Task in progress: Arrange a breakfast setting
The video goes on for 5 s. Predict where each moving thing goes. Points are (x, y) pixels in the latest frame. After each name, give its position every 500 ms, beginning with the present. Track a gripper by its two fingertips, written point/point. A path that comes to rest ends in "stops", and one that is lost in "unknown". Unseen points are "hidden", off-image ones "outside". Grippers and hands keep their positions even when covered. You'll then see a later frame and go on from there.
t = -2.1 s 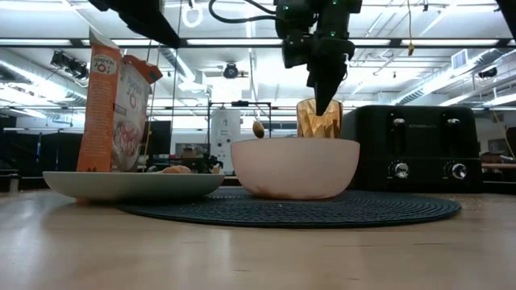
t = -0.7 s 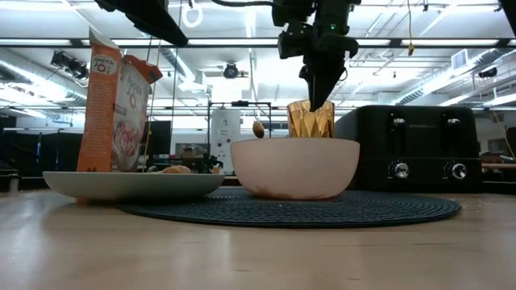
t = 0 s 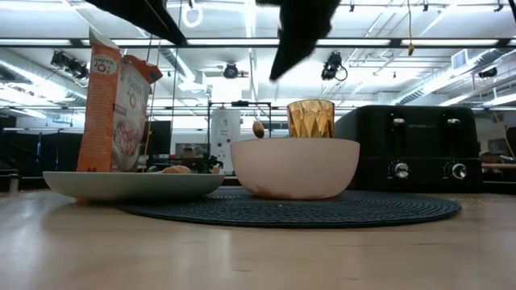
robot's left gripper: (185, 44)/(164, 32) (183, 42)/(161, 26) (183, 42)/(163, 26) (183, 43)/(163, 25) (191, 48)/(179, 34) (178, 46)/(162, 25) (173, 49)/(157, 26) (179, 74)/(173, 65) (187, 84)/(181, 82) (191, 83)/(186, 81) (191, 83)/(186, 81)
robot's right gripper: (273, 75)/(272, 79) (260, 147)/(260, 147) (251, 148)/(251, 148) (247, 149)/(247, 149) (271, 46)/(271, 46) (262, 85)/(263, 88) (258, 112)/(253, 113) (259, 125)/(253, 124) (257, 123)/(252, 122) (254, 123)/(252, 123) (250, 112)/(251, 111)

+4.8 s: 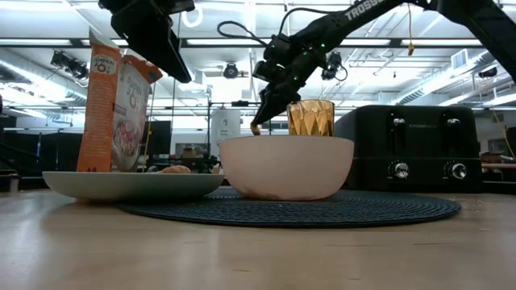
wooden spoon: (260, 150) (260, 150) (260, 150) (260, 150) (260, 150) (260, 150) (260, 150) (249, 143) (250, 138) (263, 134) (268, 114)
robot's left gripper: (191, 83)/(186, 81) (186, 61)/(178, 56) (185, 38)/(180, 29) (183, 43)/(177, 34) (180, 40)/(171, 29) (179, 36)/(166, 24) (179, 37)/(166, 24) (179, 36)/(165, 25) (179, 36)/(166, 24) (181, 34)/(168, 22) (178, 23)/(167, 6)
robot's right gripper: (253, 122)/(252, 122) (244, 95)/(250, 96) (238, 103)/(248, 104) (235, 116)/(246, 116) (244, 126)/(257, 125) (254, 132)/(266, 131) (258, 132)/(264, 131) (256, 128)/(258, 128) (256, 118)/(257, 118) (262, 114)/(262, 113) (269, 93)/(269, 92)

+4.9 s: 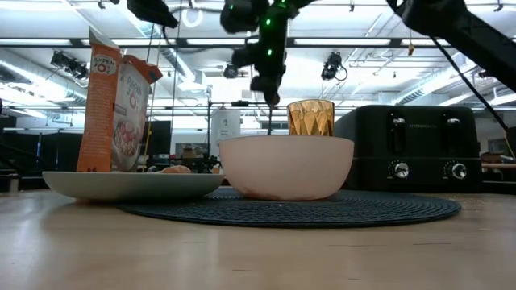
wooden spoon: (269, 126) (263, 66) (231, 23) (220, 20) (212, 18) (211, 18) (211, 18) (211, 12) (210, 4) (214, 0) (215, 0)
robot's left gripper: (180, 27)/(168, 12) (177, 16)/outside (210, 21)/outside (228, 36)/(224, 4) (227, 21)/(227, 17) (227, 21)/(227, 18) (227, 20)/(227, 17) (223, 12)/(223, 9) outside outside outside
robot's right gripper: (268, 101)/(268, 101) (272, 36)/(272, 35) outside outside outside outside outside outside outside outside outside

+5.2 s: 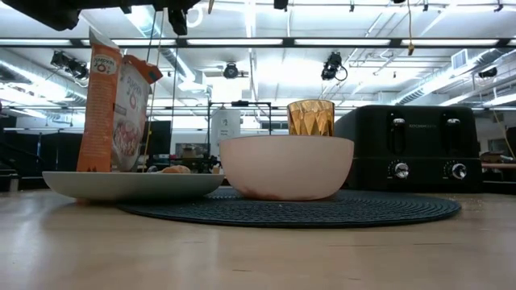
wooden spoon: (215, 0) (216, 0) (219, 0) (223, 0) (228, 1) (240, 2) hidden hidden (410, 137) (391, 176) (385, 188)
robot's left gripper: outside outside outside outside outside outside (182, 17)/outside (154, 14)/outside (158, 29)/(136, 6) stops
robot's right gripper: outside outside outside outside outside outside outside (375, 63)/(376, 65) (391, 147)/(393, 148) (376, 192)/(379, 194) (372, 192)/(378, 195)

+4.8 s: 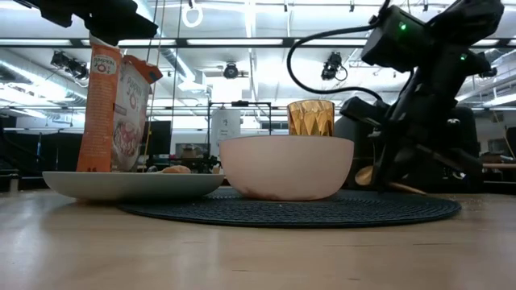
wooden spoon: (388, 184) (383, 193) (382, 193) (384, 193) (384, 193) (384, 193) (388, 193) (391, 193) (397, 194) (391, 194) (389, 193)
robot's left gripper: (159, 30)/(136, 8) (159, 30)/(136, 8) (159, 30)/(136, 8) (159, 29)/(136, 7) (155, 16)/outside (156, 9)/outside outside stops
robot's right gripper: (372, 192)/(376, 194) (374, 193)/(381, 197) (380, 193)/(388, 196) (348, 162)/(355, 166) (396, 155)/(405, 157) (383, 183)/(397, 184) (384, 198)/(399, 199) (388, 200)/(399, 200) (387, 198)/(392, 198) (374, 191)/(380, 191) (382, 190)/(389, 190)

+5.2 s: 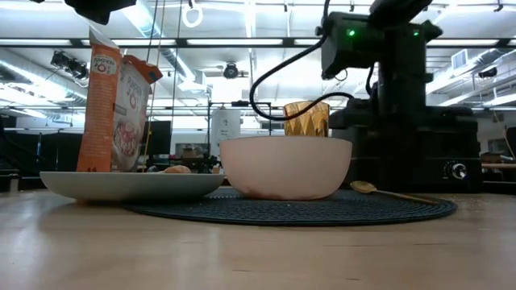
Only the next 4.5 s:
robot's right gripper: (395, 190)/(403, 190) (420, 191)/(428, 191) (425, 200)/(433, 200) (434, 201)/(442, 200) (436, 195)/(443, 194) (452, 69)/(454, 72) outside outside outside outside

